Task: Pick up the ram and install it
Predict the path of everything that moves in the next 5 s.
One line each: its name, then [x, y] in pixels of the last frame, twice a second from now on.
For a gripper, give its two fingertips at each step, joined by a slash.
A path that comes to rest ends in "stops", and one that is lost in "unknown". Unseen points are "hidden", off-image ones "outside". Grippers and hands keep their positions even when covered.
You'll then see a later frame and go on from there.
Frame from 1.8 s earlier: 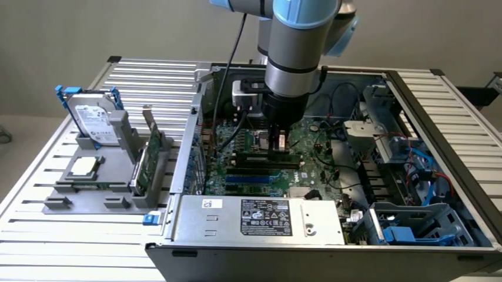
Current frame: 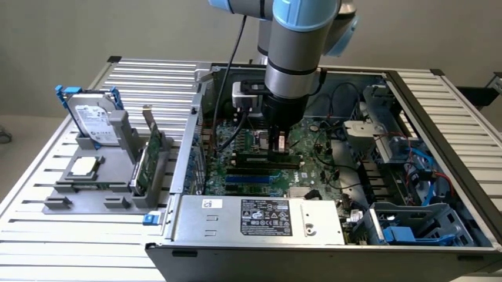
gripper: [272, 157]/[272, 158] [272, 157]/[272, 159] [272, 158]/[272, 159] [272, 158]/[272, 159] [272, 158]/[272, 159] [271, 158]/[272, 159] [271, 158]/[271, 159] [271, 158]/[272, 160] [271, 152]/[272, 162] [270, 148]/[271, 159] [267, 148]/[267, 154]

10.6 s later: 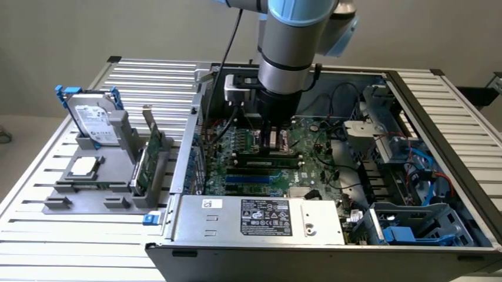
gripper: [264, 152]/[264, 153] [266, 150]/[266, 150] [272, 150]/[272, 150] [276, 150]/[276, 150] stops

